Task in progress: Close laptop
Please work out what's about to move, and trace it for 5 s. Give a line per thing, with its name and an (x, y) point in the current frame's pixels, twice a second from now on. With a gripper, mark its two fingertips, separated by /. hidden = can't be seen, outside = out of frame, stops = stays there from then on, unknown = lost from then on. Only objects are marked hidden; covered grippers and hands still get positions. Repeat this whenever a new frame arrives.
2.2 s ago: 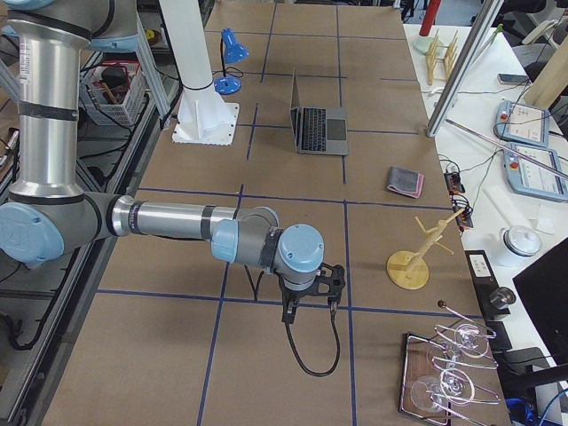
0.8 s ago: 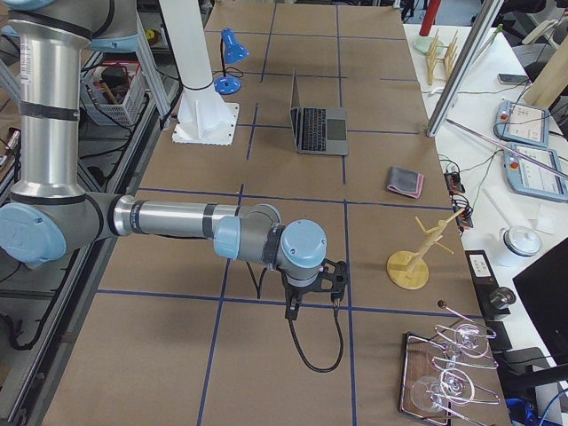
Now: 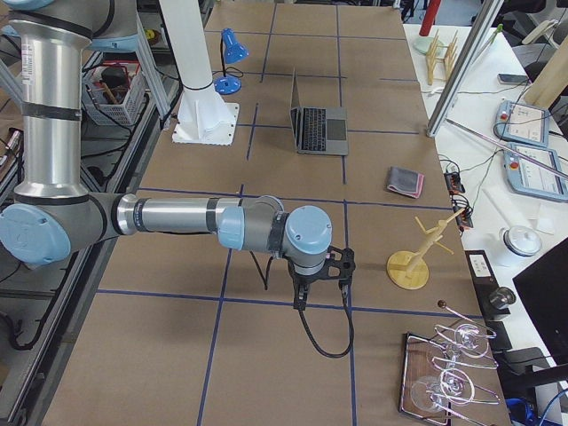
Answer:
robot's left gripper: outside outside (319, 5)/(320, 9) (309, 27)/(310, 27) (294, 47)/(294, 47) (281, 60)/(281, 60) (271, 74)/(271, 74) (275, 83)/(275, 83) (278, 85)/(278, 85) (291, 83)/(291, 83) (303, 80)/(303, 81)
robot's right gripper: (306, 268)/(301, 301) (311, 252)/(308, 285) (313, 214)/(311, 242) (302, 163)/(301, 177) (289, 140)/(289, 140) (269, 118)/(269, 118) (259, 108)/(259, 108) (265, 104)/(265, 104) (279, 114)/(279, 114) (290, 116)/(290, 116) (304, 116)/(304, 116)

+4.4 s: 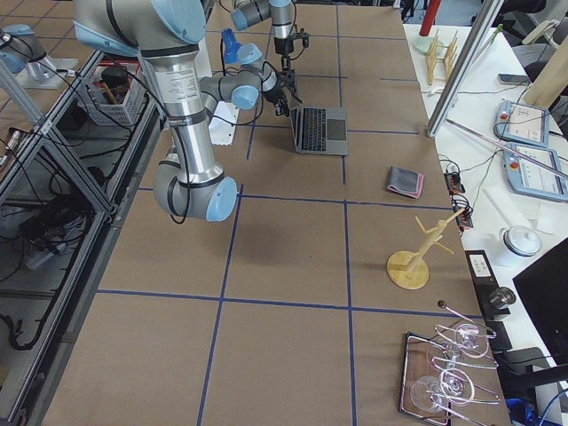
robot's left gripper: (289, 83)/(289, 83) (302, 80)/(302, 81) (310, 84)/(310, 84) (322, 94)/(322, 94) (328, 97)/(328, 97) (333, 102)/(333, 102) (338, 107)/(338, 108) (340, 112)/(340, 112) (339, 113)/(339, 113) (343, 104)/(344, 109) (348, 77)/(352, 85)
robot's right gripper: (289, 116)/(289, 116) (303, 115)/(303, 115) (315, 119)/(315, 119) (320, 122)/(320, 122) (330, 126)/(330, 126) (336, 130)/(336, 130) (339, 129)/(339, 129) (345, 124)/(345, 124) (350, 115)/(349, 126) (350, 127)/(350, 148) (334, 175)/(337, 196)

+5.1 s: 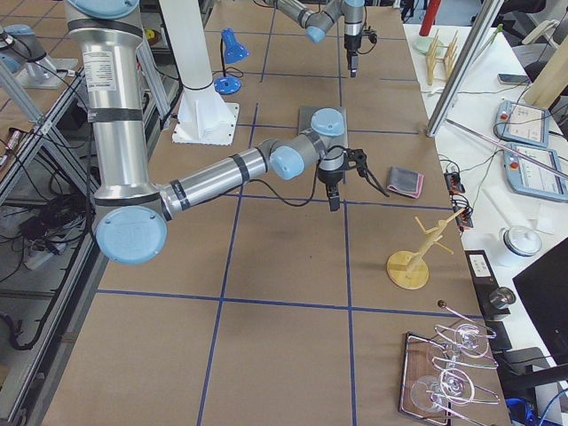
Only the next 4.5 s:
robot's left gripper: (350, 68)/(353, 75) (346, 33)/(347, 40) (333, 2)/(332, 10) outside outside outside outside outside stops
robot's right gripper: (329, 190)/(333, 211) (320, 221)/(324, 245) (319, 226)/(320, 251) (313, 233)/(313, 261) (304, 253)/(303, 284) (297, 273)/(293, 306) (298, 274)/(294, 306) stops

